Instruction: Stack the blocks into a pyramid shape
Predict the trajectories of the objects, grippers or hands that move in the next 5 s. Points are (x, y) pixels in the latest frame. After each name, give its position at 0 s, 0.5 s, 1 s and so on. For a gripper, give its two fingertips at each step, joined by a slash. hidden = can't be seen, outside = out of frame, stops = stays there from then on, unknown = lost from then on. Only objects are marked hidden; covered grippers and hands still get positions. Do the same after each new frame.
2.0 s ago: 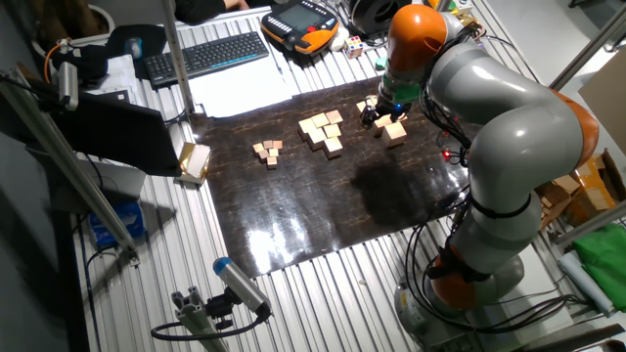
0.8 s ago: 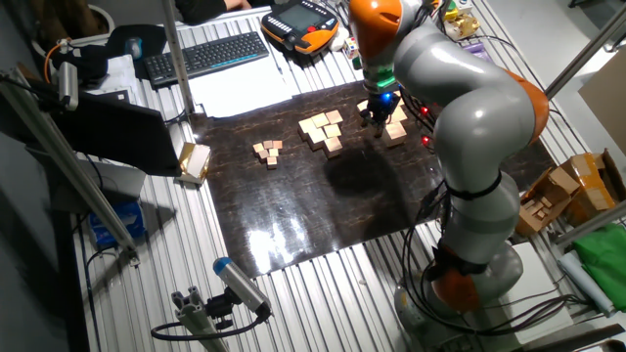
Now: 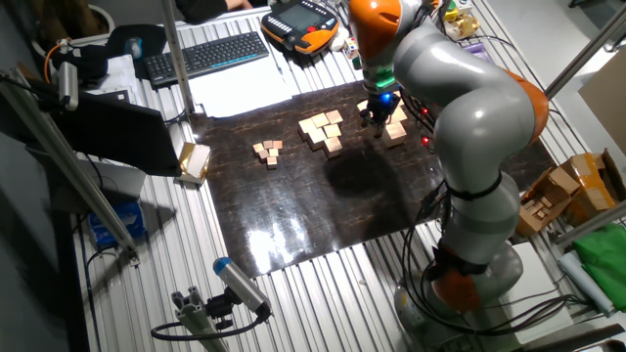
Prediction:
large wooden cube: (394, 134) (394, 134) (394, 134) (394, 134) (394, 134) (394, 134) (394, 134) (394, 134) (396, 135) (402, 136) (412, 140)
gripper: (379, 126)/(379, 126) (378, 126)/(378, 126) (377, 124)/(382, 123) (374, 123)/(391, 119) (377, 125)/(397, 120) (381, 129)/(403, 125) (384, 131)/(406, 126) (382, 133)/(403, 128) (385, 135)/(404, 131) (393, 135)/(410, 131) (402, 137)/(420, 135)

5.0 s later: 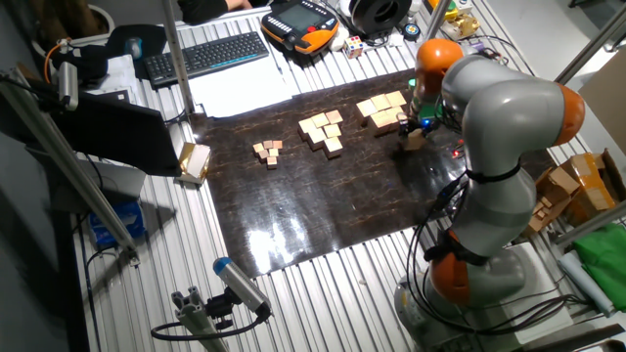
gripper: (403, 137)/(420, 135) (409, 138)/(426, 135) (407, 139)/(425, 137) (406, 140)/(423, 138) (406, 140)/(425, 137) (406, 139)/(425, 136) (401, 130)/(421, 127) (384, 123)/(404, 122) (368, 127)/(388, 127) stops

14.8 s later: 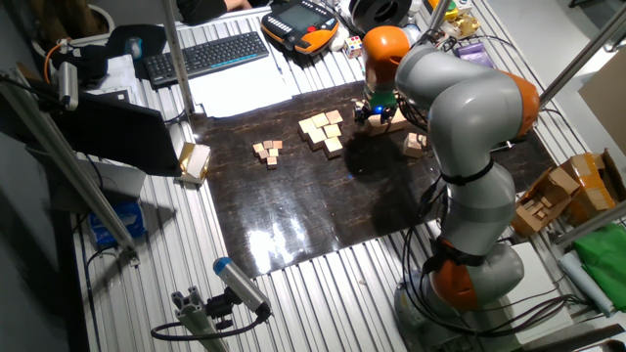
large wooden cube: (376, 124) (376, 124) (375, 124) (375, 123) (375, 123) (375, 123) (374, 123) (373, 125) (373, 125) (384, 123) (395, 120)
gripper: (360, 123)/(379, 121) (360, 123)/(380, 121) (359, 122)/(382, 118) (362, 120)/(384, 116) (361, 120)/(383, 117) (362, 120)/(384, 116) (360, 121)/(382, 118) (359, 122)/(380, 119) (360, 123)/(378, 120) (371, 120)/(389, 118) (382, 118)/(401, 116)

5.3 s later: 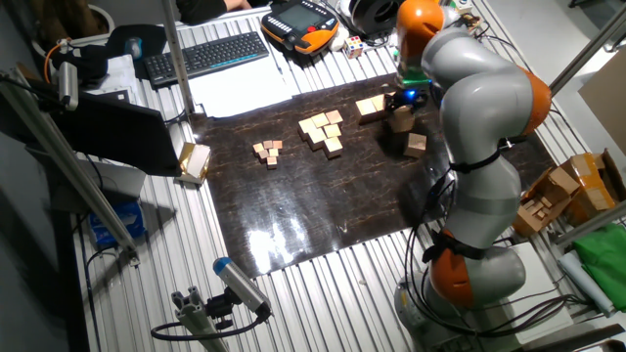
large wooden cube: (401, 119) (414, 118) (422, 121) (426, 123) (426, 124) (425, 123) stops
gripper: (388, 117)/(407, 115) (403, 117)/(422, 114) (409, 119)/(429, 116) (413, 121)/(432, 118) (412, 121)/(431, 118) (412, 119)/(431, 117) (411, 118)/(430, 117) (411, 118)/(430, 117) (410, 118)/(429, 118) (408, 120)/(427, 121) (407, 120)/(425, 121)

